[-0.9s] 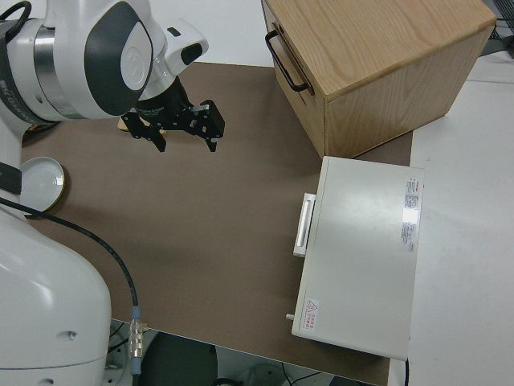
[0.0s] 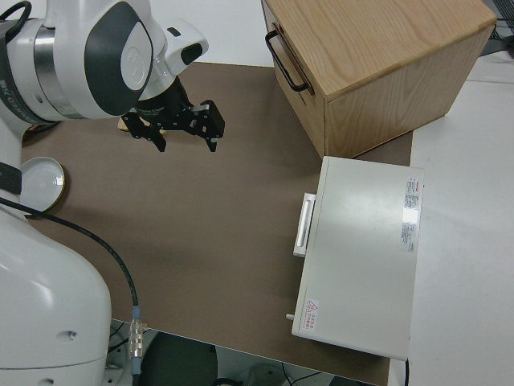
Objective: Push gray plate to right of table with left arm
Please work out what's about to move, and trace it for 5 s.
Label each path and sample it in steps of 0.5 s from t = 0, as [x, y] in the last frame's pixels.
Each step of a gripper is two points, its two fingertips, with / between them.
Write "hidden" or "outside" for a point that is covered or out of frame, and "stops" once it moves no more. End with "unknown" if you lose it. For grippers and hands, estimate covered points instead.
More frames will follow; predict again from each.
gray plate: [37, 187] [37, 187] [37, 187] [37, 187] [37, 187] [37, 187] [37, 187] [38, 188] [40, 190] [48, 194] [81, 202]
left gripper: outside outside outside outside outside outside [24, 187]/[22, 192] [24, 187]/[21, 192] [23, 187]/[21, 192] [29, 188]/[27, 194] [60, 197]/[58, 203]

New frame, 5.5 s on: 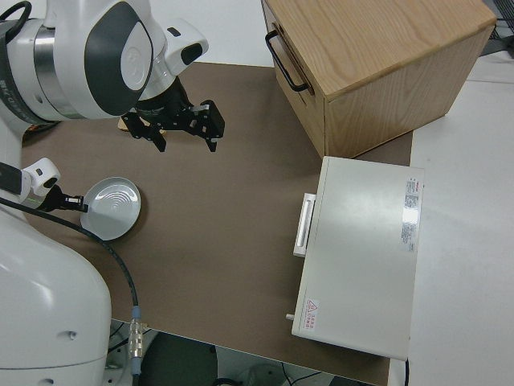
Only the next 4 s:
gray plate: [111, 209] [135, 213] [158, 218] [178, 221] stops
left gripper: [88, 206]/[87, 211] [111, 209]/[110, 216] [134, 212]/[133, 220] [152, 214]/[149, 223] [153, 216]/[139, 222] [155, 218]/[129, 221] [129, 205]/[100, 207] [98, 190]/[67, 190] [73, 177]/[41, 176]

